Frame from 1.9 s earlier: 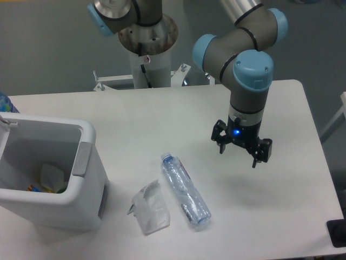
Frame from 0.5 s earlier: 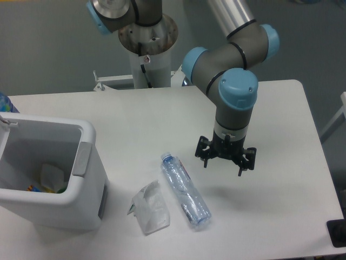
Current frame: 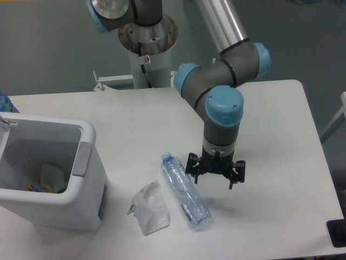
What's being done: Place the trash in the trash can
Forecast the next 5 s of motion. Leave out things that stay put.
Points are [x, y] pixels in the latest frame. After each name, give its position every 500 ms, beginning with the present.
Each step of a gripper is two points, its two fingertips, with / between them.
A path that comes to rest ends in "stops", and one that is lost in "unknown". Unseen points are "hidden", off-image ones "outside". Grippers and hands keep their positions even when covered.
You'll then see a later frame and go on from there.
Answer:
clear plastic bottle: [187, 191] [187, 191] [187, 191] [187, 191] [188, 191] [189, 191] [190, 191] [191, 192] [192, 188] [177, 182] [150, 171]
gripper: [229, 186]/[198, 180] [227, 209]/[195, 211] [220, 219]/[189, 222] [214, 214]/[184, 217] [217, 212]/[187, 216] [216, 213]/[190, 218] [210, 217]/[194, 220] [213, 219]/[197, 222] [216, 219]/[198, 222] [199, 213]/[178, 212] [166, 200]/[143, 197]

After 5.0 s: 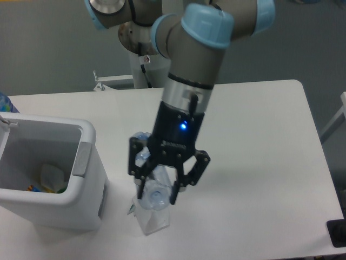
clear plastic bottle: [150, 171] [108, 153] [60, 146] [24, 151] [18, 153] [22, 165] [27, 174] [33, 179] [39, 184] stops
gripper: [166, 200]/[143, 197] [120, 180]/[93, 170] [62, 167]/[32, 152] outside [1, 187]/outside outside [14, 203]/outside [47, 209]/[2, 182] [182, 219]/[140, 212] [182, 227]/[148, 226] [166, 217]/[135, 216]

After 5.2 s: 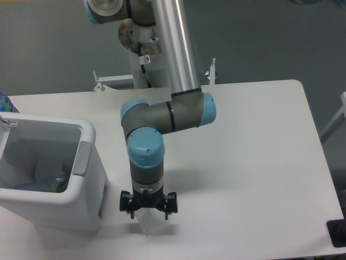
white plastic wrapper: [150, 209] [152, 208] [157, 210] [161, 222] [157, 231] [138, 222] [94, 205] [54, 183] [54, 176] [60, 177] [60, 177]
gripper: [166, 217]/[135, 216] [156, 218]/[144, 217] [150, 217]/[149, 217] [153, 233]/[153, 233] [150, 239]/[148, 239] [134, 222]/[132, 222] [80, 202]/[77, 202] [32, 176]/[30, 175] [35, 173]/outside [77, 180]/[30, 169] [146, 192]/[101, 187]

